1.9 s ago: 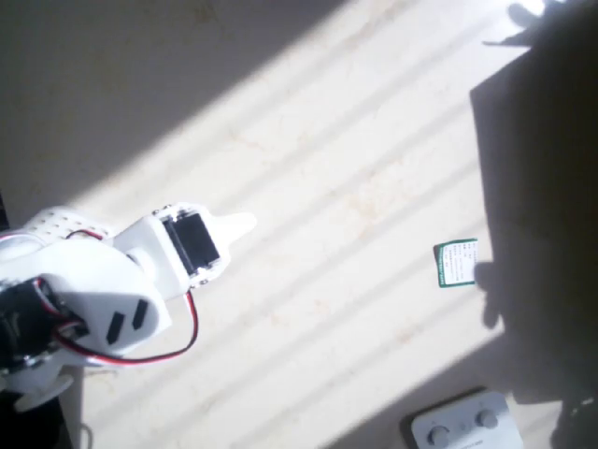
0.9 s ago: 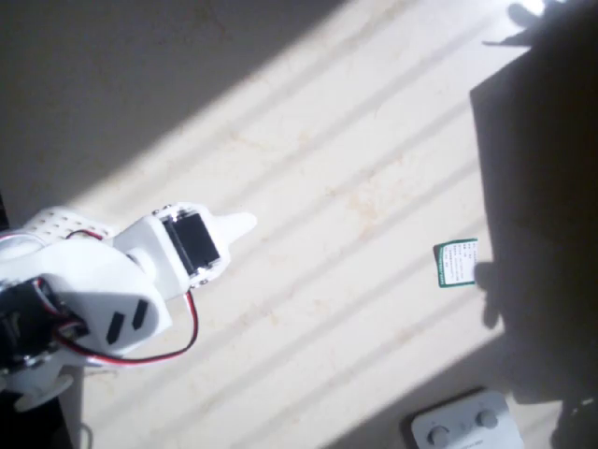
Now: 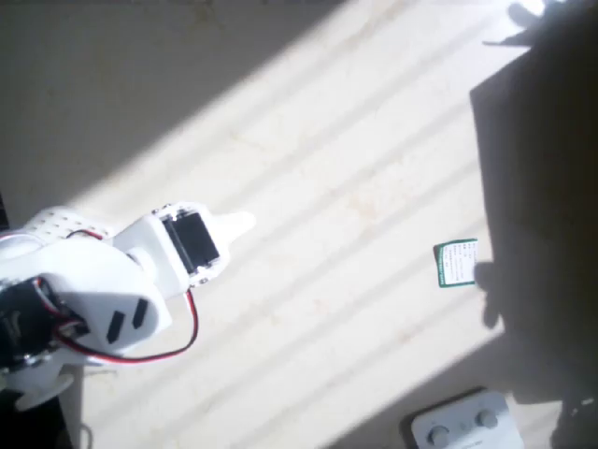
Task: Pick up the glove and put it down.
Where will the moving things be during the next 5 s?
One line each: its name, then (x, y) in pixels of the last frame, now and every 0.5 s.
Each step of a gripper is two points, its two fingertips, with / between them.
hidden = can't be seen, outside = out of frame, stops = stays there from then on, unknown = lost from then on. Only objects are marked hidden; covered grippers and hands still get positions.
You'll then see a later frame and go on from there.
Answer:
gripper: (247, 222)/(248, 222) (257, 221)/(257, 221) (300, 214)/(300, 214) (415, 70)/(415, 70) outside outside outside outside outside outside (508, 31)/(517, 25)

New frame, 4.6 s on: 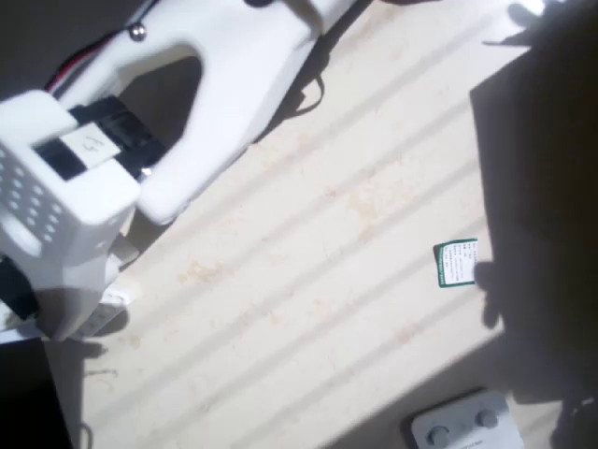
white work glove: hidden hidden hidden (488, 301) (497, 301) (501, 299) stops
gripper: outside (519, 80)/(529, 75) (513, 300)/(521, 298) (460, 312)/(466, 311) (461, 307)/(467, 306) (466, 309)/(521, 301) (503, 261)/(580, 237) (457, 148)/(519, 117) (441, 149)/(486, 126) (449, 146)/(449, 146) (448, 147)/(448, 147)

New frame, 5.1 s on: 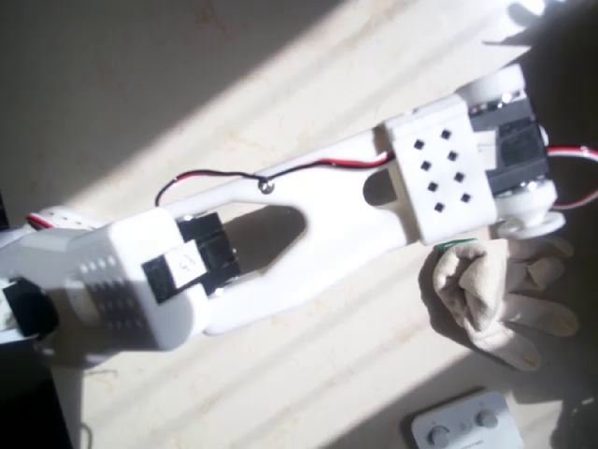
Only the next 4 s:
gripper: (448, 147)/(448, 147) (487, 138)/(490, 136) (434, 160)/(437, 159) (334, 195)/(336, 194) (290, 210)/(292, 209) (280, 213)/(281, 212) (274, 214)/(275, 213) (251, 220)/(253, 219) (251, 220)/(253, 220)

